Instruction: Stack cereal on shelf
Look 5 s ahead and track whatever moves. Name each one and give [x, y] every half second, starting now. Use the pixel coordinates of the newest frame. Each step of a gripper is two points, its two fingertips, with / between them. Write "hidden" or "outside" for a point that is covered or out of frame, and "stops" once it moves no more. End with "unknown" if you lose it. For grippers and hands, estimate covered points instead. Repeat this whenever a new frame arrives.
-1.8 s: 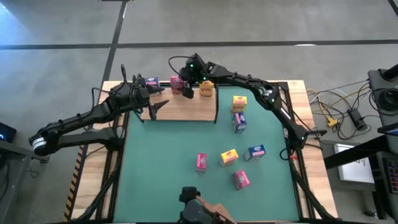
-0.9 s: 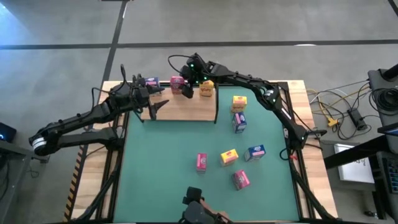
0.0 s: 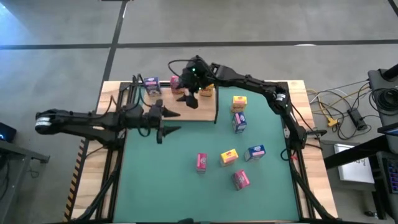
robot's left gripper: [180, 115]/[181, 126] [176, 127]/[177, 139] [170, 137]/[170, 149] [161, 121]/[164, 132] [157, 111]/[162, 121] [154, 97]/[162, 105] [156, 84]/[163, 91] [155, 85]/[162, 93] [153, 96]/[158, 104] [150, 98]/[154, 105] [153, 96]/[153, 96]
robot's right gripper: [177, 99]/[176, 89] [169, 97]/[169, 86] [165, 89]/[166, 77] [171, 88]/[171, 78] [179, 93]/[179, 86] [190, 100]/[190, 94] [195, 99]/[195, 92] [201, 103]/[201, 97] [206, 103]/[206, 97] stops

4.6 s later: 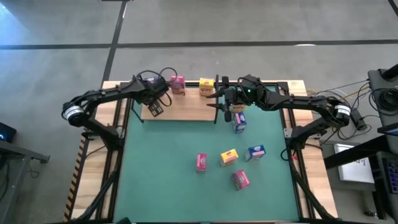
robot's left gripper: [149, 98]/[153, 104] [152, 91]/[152, 92] [148, 87]/[148, 87] [164, 94]/[164, 94] [177, 117]/[177, 117] [172, 127]/[172, 127] [172, 125]/[172, 125] [171, 131]/[171, 131] [171, 137]/[171, 137] stops
robot's right gripper: [206, 104]/[206, 98] [207, 104]/[206, 98] [207, 104]/[206, 98] [207, 104]/[206, 98] [205, 114]/[204, 109] [207, 139]/[208, 135] [232, 138]/[236, 136] [228, 164]/[230, 154] [229, 165]/[227, 155] [227, 163]/[224, 153] [231, 160]/[228, 151]

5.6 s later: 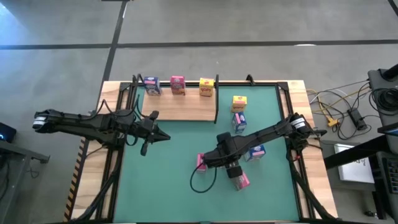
robot's right gripper: [228, 160]/[226, 154] [227, 155]/[226, 150] [204, 117]/[204, 111] [204, 96]/[205, 91] [209, 102]/[209, 97] [208, 103]/[209, 99] [208, 104]/[208, 100] [208, 101]/[209, 97] [209, 101]/[209, 96] [206, 101]/[207, 94] [204, 99]/[206, 91]

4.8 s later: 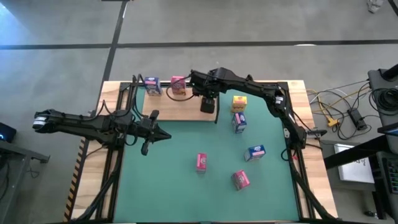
robot's left gripper: [171, 137]/[171, 137] [171, 137]/[171, 137] [175, 136]/[175, 136] [180, 137]/[180, 137] [188, 133]/[188, 133] [193, 110]/[193, 110] [198, 87]/[198, 87] stops
robot's right gripper: [206, 100]/[208, 93] [204, 99]/[205, 92] [199, 120]/[198, 113] [202, 148]/[201, 143] [211, 151]/[210, 146] [220, 141]/[220, 138] [223, 139]/[223, 139] [226, 139]/[226, 139] stops

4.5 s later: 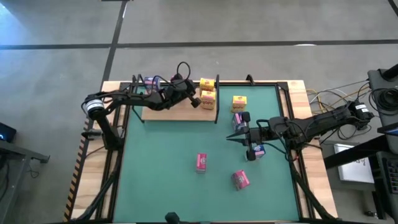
robot's left gripper: [198, 85]/[198, 85] [200, 85]/[200, 85] [201, 86]/[201, 86] [198, 89]/[198, 89] [200, 99]/[200, 99] [200, 102]/[200, 102] [201, 96]/[201, 96] [202, 100]/[202, 100] [201, 96]/[201, 96] [199, 100]/[199, 100] [202, 97]/[202, 97]

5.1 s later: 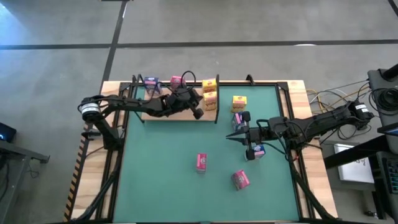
robot's left gripper: [203, 97]/[203, 97] [200, 92]/[200, 92] [197, 117]/[197, 117] [181, 150]/[181, 150] [177, 154]/[177, 154] [175, 154]/[175, 154] [166, 149]/[166, 149] [165, 144]/[165, 144] [165, 140]/[165, 140] stops
robot's right gripper: [226, 138]/[226, 137] [226, 138]/[226, 137] [226, 138]/[226, 137] [226, 131]/[226, 130] [220, 137]/[220, 136] [210, 134]/[210, 134] [203, 146]/[203, 146] [237, 126]/[238, 125] [237, 118]/[245, 113] [236, 126]/[245, 120] [238, 124]/[242, 122]

